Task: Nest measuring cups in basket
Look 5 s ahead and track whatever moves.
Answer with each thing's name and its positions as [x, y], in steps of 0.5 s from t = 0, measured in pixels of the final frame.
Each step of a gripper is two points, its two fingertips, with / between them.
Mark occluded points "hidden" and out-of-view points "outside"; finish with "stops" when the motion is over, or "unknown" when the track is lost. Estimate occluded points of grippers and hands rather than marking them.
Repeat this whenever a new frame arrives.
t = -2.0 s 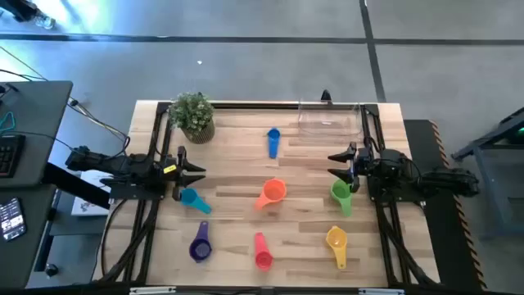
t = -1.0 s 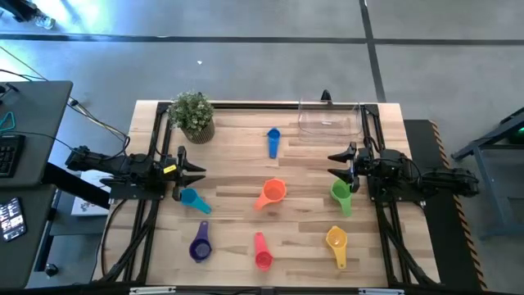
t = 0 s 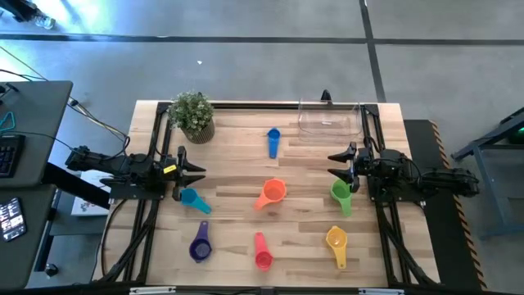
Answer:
robot's left gripper: [206, 172]/[205, 176] [206, 172]/[205, 176] [206, 170]/[206, 175] [205, 165]/[204, 169] [202, 160]/[201, 163] [195, 152]/[193, 155] [191, 145]/[190, 148] [192, 146]/[191, 149] [194, 148]/[193, 151] [194, 148]/[193, 151] [197, 151]/[197, 154]
robot's right gripper: [327, 170]/[327, 158] [327, 170]/[327, 158] [327, 170]/[327, 158] [327, 170]/[327, 158] [327, 169]/[327, 158] [329, 165]/[328, 157] [338, 150]/[335, 143] [363, 139]/[356, 130] [340, 145]/[341, 144] [320, 163]/[327, 166] [316, 187]/[327, 189]

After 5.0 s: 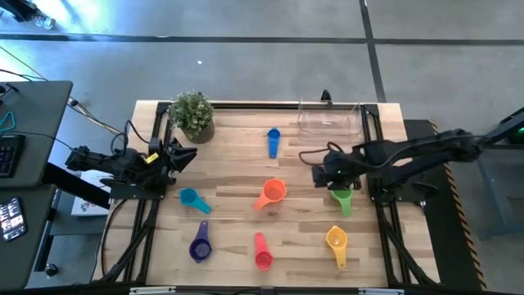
orange measuring cup: [272, 193] [272, 193] [272, 193] [272, 193] [272, 193] [273, 194] [274, 193] [280, 188] [283, 191] [283, 194] [283, 195]
robot's right gripper: [316, 187]/[327, 189] [294, 190]/[304, 193] [281, 189]/[293, 190] [280, 188]/[293, 188] [281, 190]/[290, 189] [285, 189]/[286, 189] [285, 187]/[285, 186] [284, 173]/[284, 173] [283, 180]/[283, 180] stops

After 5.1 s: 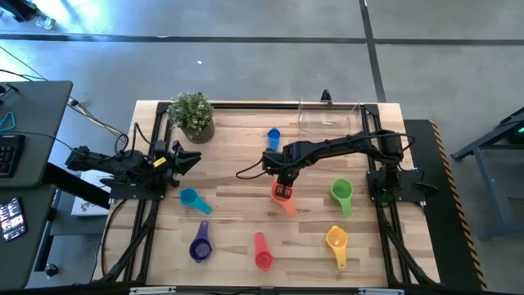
robot's right gripper: [283, 182]/[284, 179] [279, 178]/[281, 175] [284, 169]/[286, 165] [282, 156]/[285, 153] [296, 135]/[300, 132] [302, 131]/[306, 128] [328, 136]/[332, 133] [341, 157]/[345, 155] [334, 181]/[342, 177] [331, 195]/[339, 192] [332, 197]/[340, 193]

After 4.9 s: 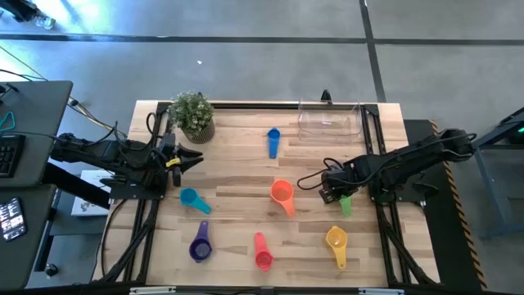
green measuring cup: [342, 195] [342, 195] [341, 196] [329, 183] [308, 171] [298, 177] [288, 184] [281, 190] stops
robot's right gripper: [332, 197]/[340, 193] [333, 199]/[340, 195] [332, 199]/[332, 199] [318, 186]/[318, 186] [299, 162]/[299, 162] [281, 157]/[282, 157] [274, 187]/[274, 187] [277, 195]/[277, 195] [279, 195]/[279, 194] stops

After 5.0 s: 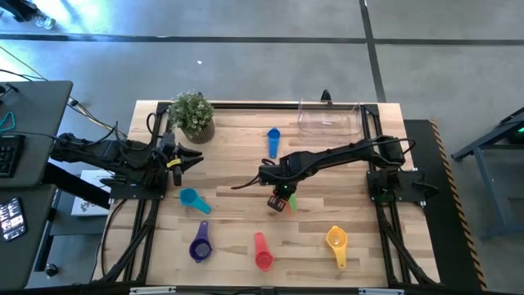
robot's left gripper: [203, 154]/[204, 158] [203, 154]/[203, 158] [203, 154]/[204, 158] [203, 154]/[203, 158] [202, 154]/[203, 158] [202, 155]/[203, 158] [202, 155]/[203, 159] [202, 155]/[203, 159] [203, 164]/[203, 168] [201, 169]/[201, 171] [202, 176]/[203, 178]
robot's right gripper: [281, 196]/[282, 194] [282, 195]/[285, 190] [284, 187]/[287, 182] [283, 190]/[286, 186] [282, 190]/[286, 186] [284, 190]/[287, 186] [285, 191]/[288, 187] [290, 187]/[294, 183] [277, 181]/[282, 177] [275, 159]/[280, 155] [288, 136]/[292, 131]

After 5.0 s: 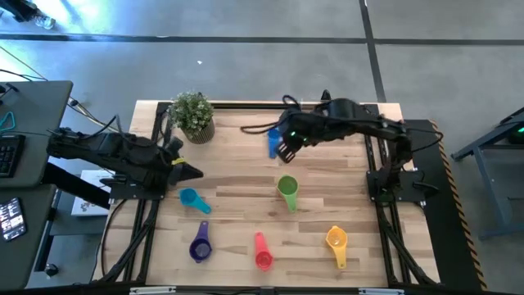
purple measuring cup: [201, 245] [201, 245] [201, 245] [201, 245] [201, 245] [202, 245] [202, 245] [211, 237] [224, 218] [232, 193] [234, 183]
robot's left gripper: [202, 174]/[203, 176] [192, 193]/[195, 195] [182, 216]/[185, 217] [184, 235]/[188, 237] [190, 243]/[194, 245] [192, 245]/[196, 247] [191, 246]/[193, 248] [201, 241]/[201, 241] [221, 214]/[221, 214] [232, 184]/[232, 185] [234, 174]/[234, 174]
robot's right gripper: [287, 137]/[291, 133] [297, 119]/[301, 114] stops

